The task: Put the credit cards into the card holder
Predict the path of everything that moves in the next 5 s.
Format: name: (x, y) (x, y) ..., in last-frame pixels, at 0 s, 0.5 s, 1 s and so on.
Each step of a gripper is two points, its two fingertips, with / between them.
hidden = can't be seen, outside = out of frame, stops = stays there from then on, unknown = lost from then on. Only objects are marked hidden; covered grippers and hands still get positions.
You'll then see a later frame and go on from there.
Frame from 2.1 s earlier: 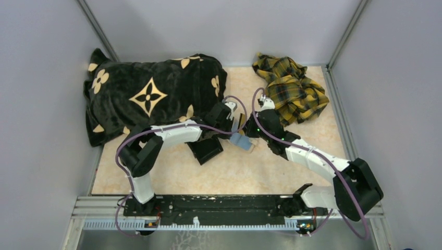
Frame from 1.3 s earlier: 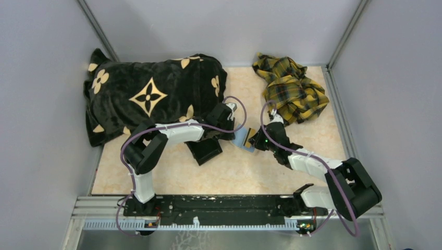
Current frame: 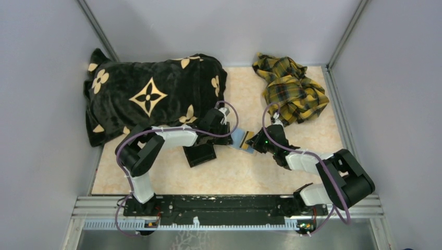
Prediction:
gold card with black stripe: (247, 140) (246, 140) (245, 139) (241, 139) (238, 139) (236, 139) (234, 138) (233, 137) stops
robot's right gripper: (247, 142)/(247, 142) (246, 138)/(246, 138) (243, 139)/(243, 139) (239, 140)/(239, 141) (237, 141)/(237, 141) (234, 140)/(234, 140) (232, 139)/(232, 139) (231, 138)/(231, 138) (228, 136)/(230, 137) (226, 132)/(233, 136) (227, 132)/(235, 136)

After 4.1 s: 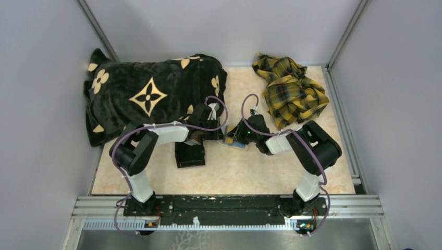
light blue card holder: (236, 137) (237, 136) (238, 136) (239, 135) (240, 135) (244, 135) (247, 135) (250, 135) (258, 139) (262, 143) (264, 146)
gold card with black stripe: (231, 135) (233, 134) (235, 134) (236, 134) (237, 134) hidden hidden hidden hidden hidden (260, 144)
robot's left gripper: (223, 138)/(225, 138) (225, 139)/(228, 139) (226, 140)/(230, 140) (227, 140)/(231, 140) (227, 141)/(232, 140) (229, 141)/(233, 141) (229, 140)/(234, 139) stops
robot's right gripper: (227, 135)/(230, 137) (227, 132)/(233, 136) (228, 132)/(235, 136) (229, 132)/(236, 135) (231, 132)/(239, 135) (233, 133)/(241, 135) (238, 133)/(248, 135) (239, 133)/(249, 135) (245, 136)/(258, 138) (249, 141)/(262, 144) (250, 141)/(262, 145)

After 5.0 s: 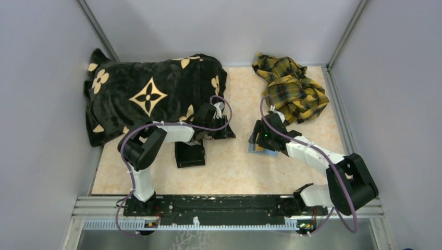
light blue card holder: (264, 146) (264, 146) (263, 146) (262, 144) (259, 143) (258, 142) (258, 142) (257, 141) (254, 139) (252, 138) (250, 138)
gold card with black stripe: (260, 144) (260, 144) (260, 144) (259, 143) (257, 141) (257, 141) (256, 140) (255, 139) (252, 137) (250, 137) (248, 137)
robot's right gripper: (250, 140)/(262, 144) (254, 141)/(266, 146) (254, 142)/(266, 147) (252, 141)/(264, 146) (250, 140)/(261, 145) (259, 140)/(260, 141) (262, 144)/(262, 144) (260, 143)/(260, 143) (256, 142)/(256, 142) (251, 141)/(251, 141) (250, 141)/(250, 141)

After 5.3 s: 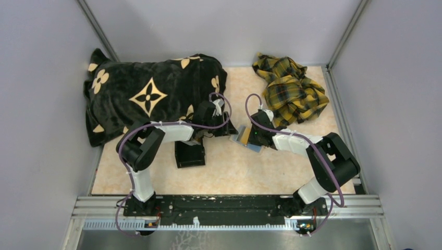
robot's left gripper: (230, 133)/(237, 132) (229, 129)/(231, 129) (230, 129)/(230, 129) (234, 131)/(234, 131) (235, 132)/(235, 132) (236, 132)/(236, 132) (236, 133)/(236, 133) (236, 133)/(236, 133) (224, 128)/(232, 128) (200, 120)/(210, 117) (169, 144)/(179, 136)
robot's right gripper: (250, 141)/(250, 141) (250, 140)/(250, 140) (250, 139)/(250, 139) (250, 139)/(250, 139) (249, 139)/(249, 139) (249, 138)/(249, 138) (253, 134)/(254, 134) (256, 131)/(257, 132) (252, 128)/(257, 129) (222, 114)/(229, 113) (188, 119)/(195, 117)

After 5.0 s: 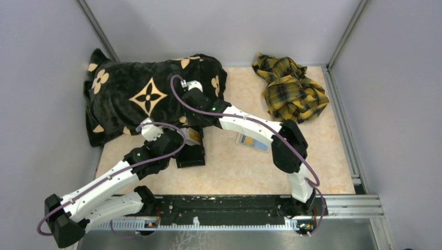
robot's left gripper: (169, 144)/(179, 136) (165, 151)/(173, 144) (166, 152)/(174, 146) (169, 152)/(175, 146) (171, 152)/(177, 147) (173, 152)/(177, 148) stops
robot's right gripper: (188, 120)/(195, 117) (189, 130)/(196, 128) (186, 131)/(194, 129) (185, 134)/(193, 132) (182, 135)/(189, 134) (183, 134)/(188, 134) (183, 136)/(187, 135) (181, 135)/(186, 135) (180, 134)/(184, 133) (184, 137)/(190, 136) (184, 137)/(189, 136)

